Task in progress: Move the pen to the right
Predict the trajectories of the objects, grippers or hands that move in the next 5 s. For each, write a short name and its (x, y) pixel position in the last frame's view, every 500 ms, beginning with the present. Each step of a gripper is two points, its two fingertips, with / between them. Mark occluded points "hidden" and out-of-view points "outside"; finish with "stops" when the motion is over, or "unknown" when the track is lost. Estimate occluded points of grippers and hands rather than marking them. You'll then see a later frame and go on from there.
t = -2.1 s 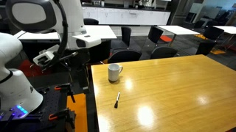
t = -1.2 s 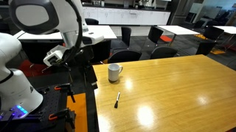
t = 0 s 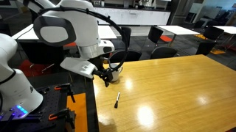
gripper: (107, 85)/(93, 80) (107, 86)/(92, 82) (107, 86)/(92, 83) (107, 86)/(92, 83) (107, 88)/(92, 86) (109, 89)/(94, 88) (110, 90)/(95, 90) (113, 90)/(98, 91) (118, 92)/(103, 92) (121, 94)/(107, 94) (122, 96)/(108, 96)

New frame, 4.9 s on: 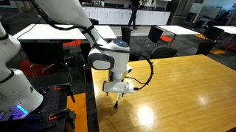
white pen with black cap: (117, 100) (117, 100) (117, 100) (117, 100) (117, 100) (117, 100) (118, 100) (122, 99) (126, 98) (130, 100) (132, 102)
gripper: (122, 96)/(108, 95) (122, 98)/(109, 97) (122, 100)/(109, 99) (124, 100)/(111, 99) (126, 101)/(113, 100) (124, 102)/(114, 101) (122, 102)/(118, 102) (122, 102)/(120, 101) (127, 100)/(125, 100) (131, 102)/(129, 102) (134, 107)/(132, 106)

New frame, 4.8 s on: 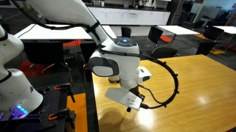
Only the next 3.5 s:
white pen with black cap: (132, 102) hidden (136, 113) (139, 116) (138, 122) (138, 128) stops
gripper: (133, 105)/(131, 104) (135, 111)/(133, 110) (136, 115)/(134, 113) (137, 119)/(135, 117) (138, 121)/(136, 119) (140, 124)/(134, 113) (140, 120)/(129, 105) (134, 106)/(123, 95)

